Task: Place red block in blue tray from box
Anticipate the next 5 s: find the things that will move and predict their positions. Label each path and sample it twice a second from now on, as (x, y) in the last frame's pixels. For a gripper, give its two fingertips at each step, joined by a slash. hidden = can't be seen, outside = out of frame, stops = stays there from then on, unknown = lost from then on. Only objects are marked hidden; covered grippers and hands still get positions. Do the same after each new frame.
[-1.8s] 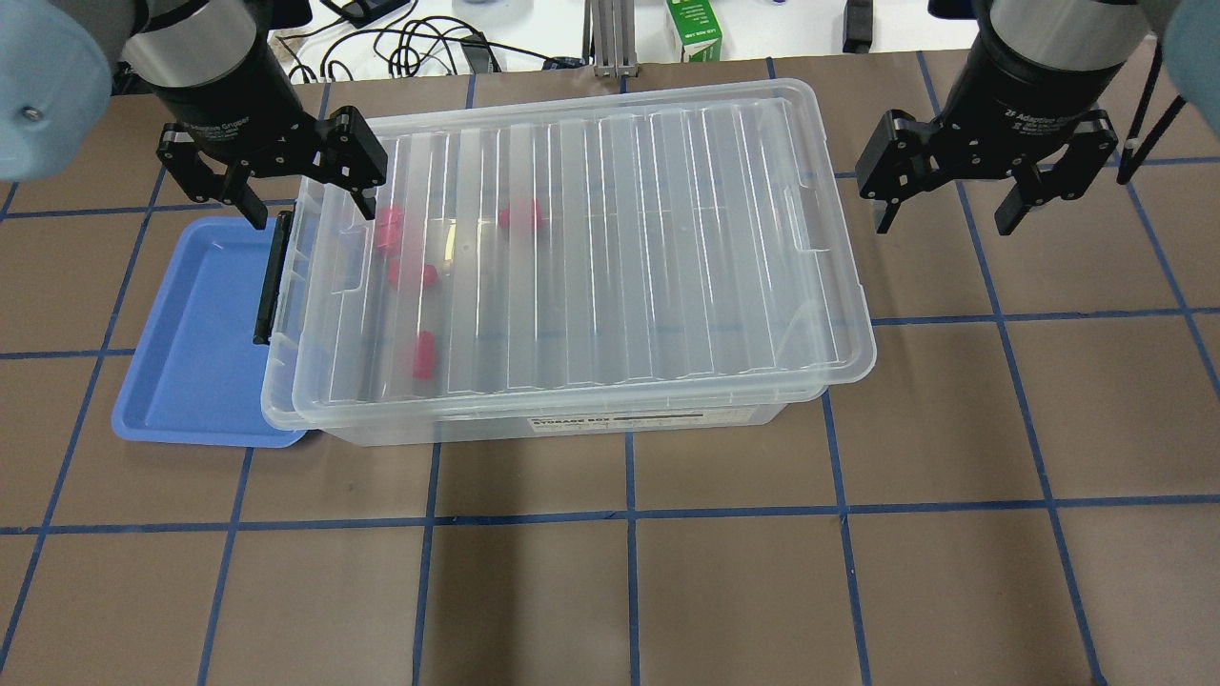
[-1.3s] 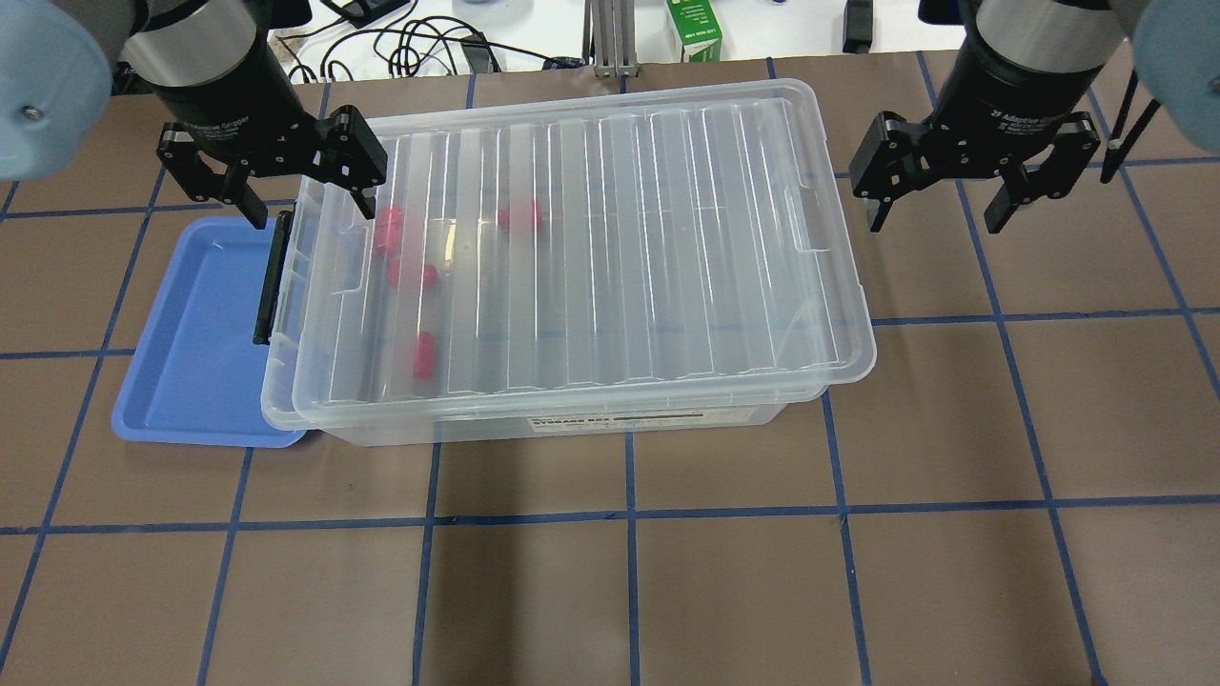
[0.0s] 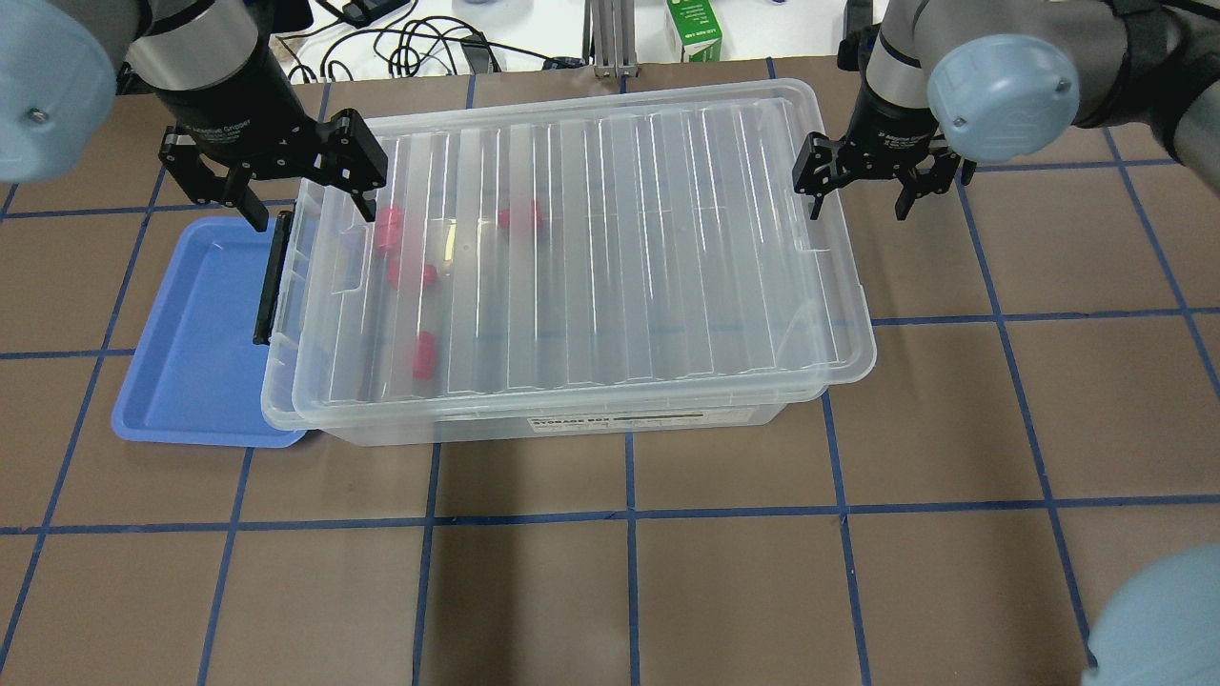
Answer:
clear plastic box lid: (578, 244) (580, 244) (594, 243) (621, 239) (651, 238) (670, 237) (688, 235) (707, 233) (719, 232) (724, 232) (730, 232)
robot's left gripper: (269, 224)/(368, 214) (270, 224)/(368, 214) (271, 225)/(369, 215) (272, 226)/(370, 216) (274, 228)/(371, 218) (274, 227)/(372, 217) (276, 228)/(373, 218) (277, 228)/(374, 218) (277, 227)/(374, 217) (289, 228)/(384, 217) (297, 250)/(388, 244)
robot's right gripper: (817, 212)/(897, 213) (819, 216)/(898, 217) (843, 213)/(923, 214) (867, 211)/(948, 214) (894, 207)/(975, 213) (919, 206)/(1001, 211) (941, 204)/(1025, 207) (961, 206)/(1045, 207) (969, 205)/(1053, 203) (977, 205)/(1063, 202) (983, 207)/(1070, 202)

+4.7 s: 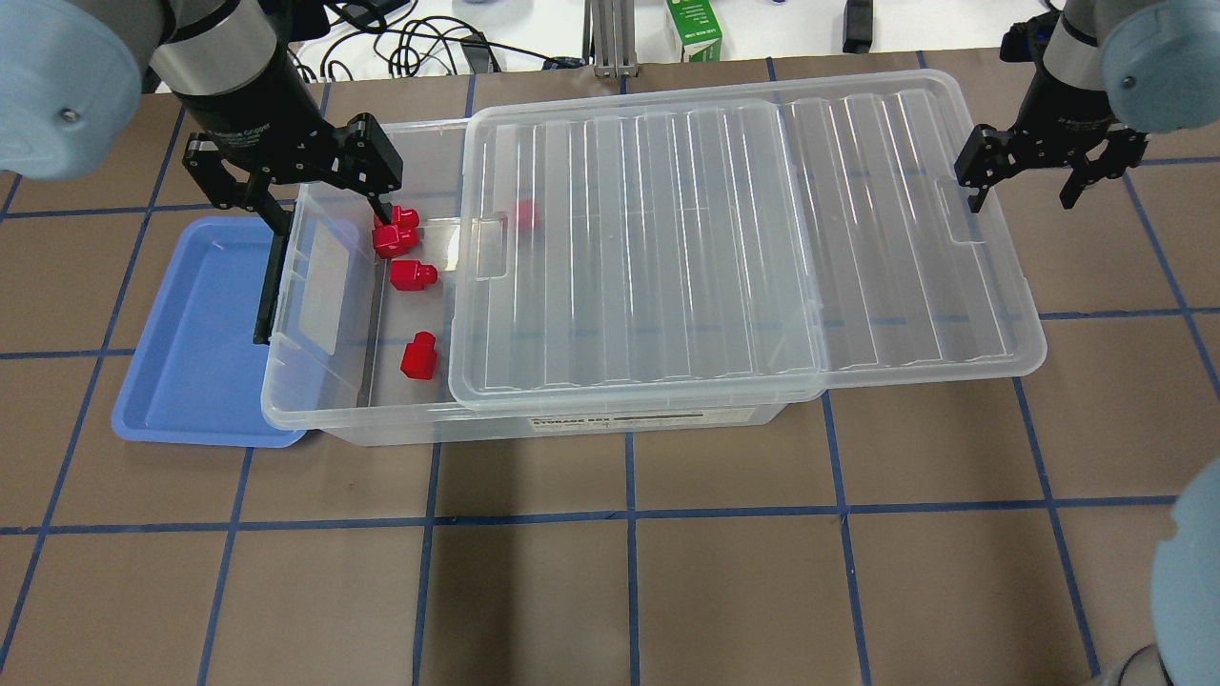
robot's left gripper: (292, 231)/(386, 221) (308, 267)/(394, 262) (337, 305)/(416, 302) (352, 320)/(427, 318) (363, 331)/(435, 329) (364, 334)/(435, 332) (370, 339)/(439, 336) (375, 345)/(439, 342) (379, 350)/(442, 347) (383, 358)/(446, 355) (387, 368)/(446, 365)
robot's right gripper: (981, 206)/(1067, 202) (984, 205)/(1071, 200) (994, 187)/(1088, 185) (1034, 192)/(1147, 191) (1026, 222)/(1139, 222) (1032, 224)/(1145, 225) (1037, 220)/(1153, 221) stops

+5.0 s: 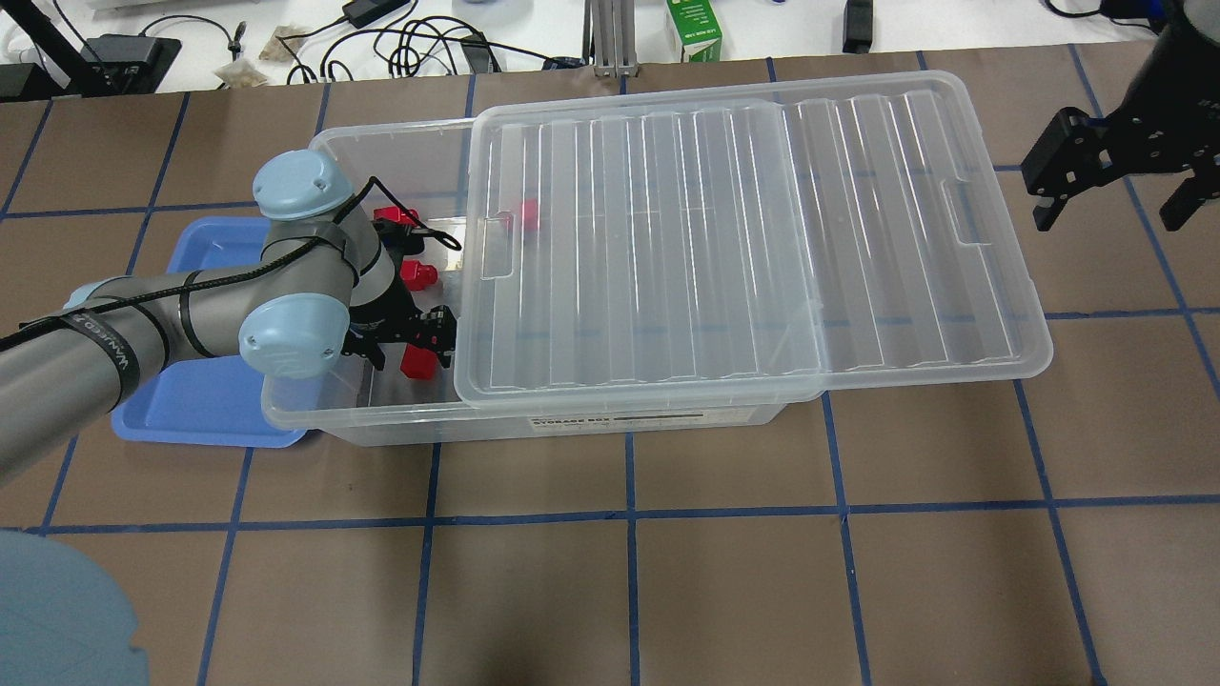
clear plastic box lid: (732, 232) (732, 232) (732, 232) (732, 232) (732, 232) (732, 232) (732, 232) (732, 232) (732, 232) (700, 233) (682, 234)
red block: (419, 356) (414, 353) (404, 338) (363, 287) (287, 289) (208, 294) (174, 304) (197, 320) (220, 336) stops
robot's left gripper: (387, 368)/(446, 365) (407, 366)/(431, 365) (396, 344)/(421, 343) (356, 298)/(385, 297) (243, 276)/(273, 276) (146, 292)/(172, 295) (170, 321)/(192, 325) (194, 338)/(215, 341) (199, 343)/(232, 348) (160, 316)/(216, 325) (119, 269)/(187, 281)
robot's right gripper: (1043, 222)/(1161, 222) (1041, 222)/(1158, 223) (1038, 221)/(1155, 225) (1039, 224)/(1156, 228) (1032, 226)/(1141, 229) (1051, 228)/(1148, 231) (1042, 239)/(1131, 239) (1028, 252)/(1115, 252) (1017, 252)/(1102, 251) (983, 251)/(1067, 247) (960, 250)/(1042, 246)

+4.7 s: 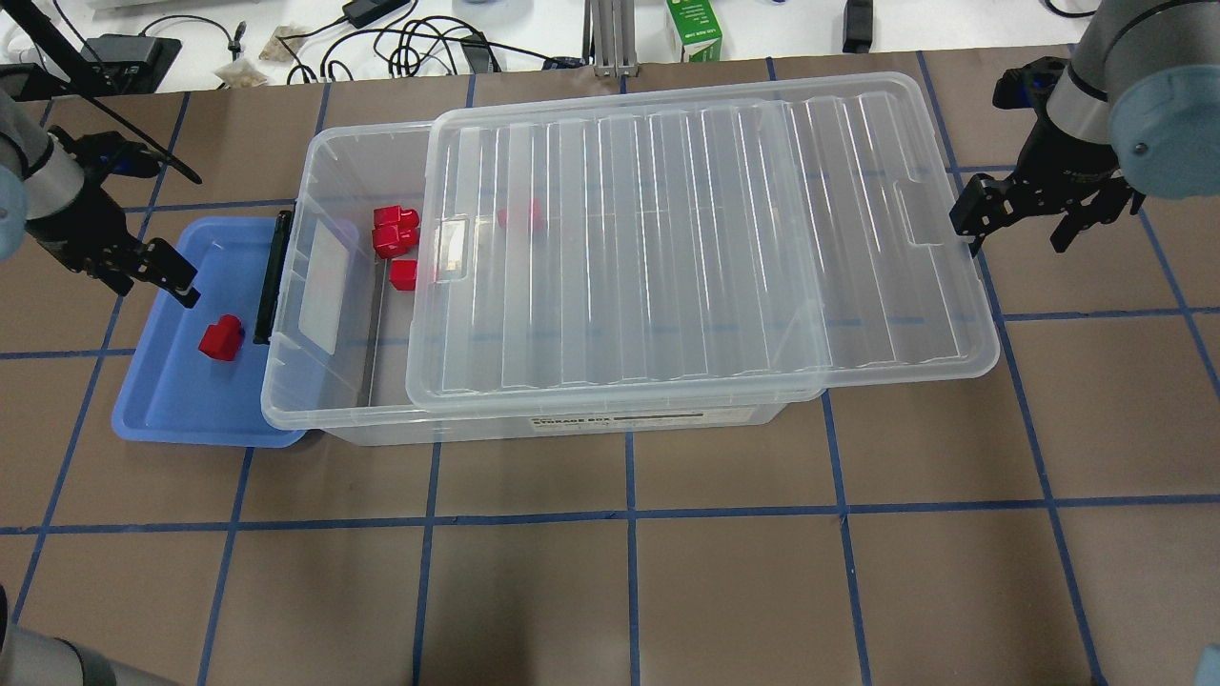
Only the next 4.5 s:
clear plastic box lid: (686, 234) (678, 234) (648, 237) (615, 240) (583, 242) stops
robot's left gripper: (135, 295)/(196, 306) (125, 250)/(198, 262) (184, 235)/(272, 238) (285, 241)/(380, 235) (288, 234)/(385, 226) (255, 234)/(352, 220) stops
robot's right gripper: (971, 251)/(1054, 246) (952, 249)/(1035, 247) (913, 250)/(996, 248) (877, 252)/(960, 252) (855, 258)/(937, 258) (853, 247)/(936, 248) (869, 231)/(962, 234) (911, 248)/(1023, 252) (924, 274)/(1043, 279) (892, 284)/(1007, 288)

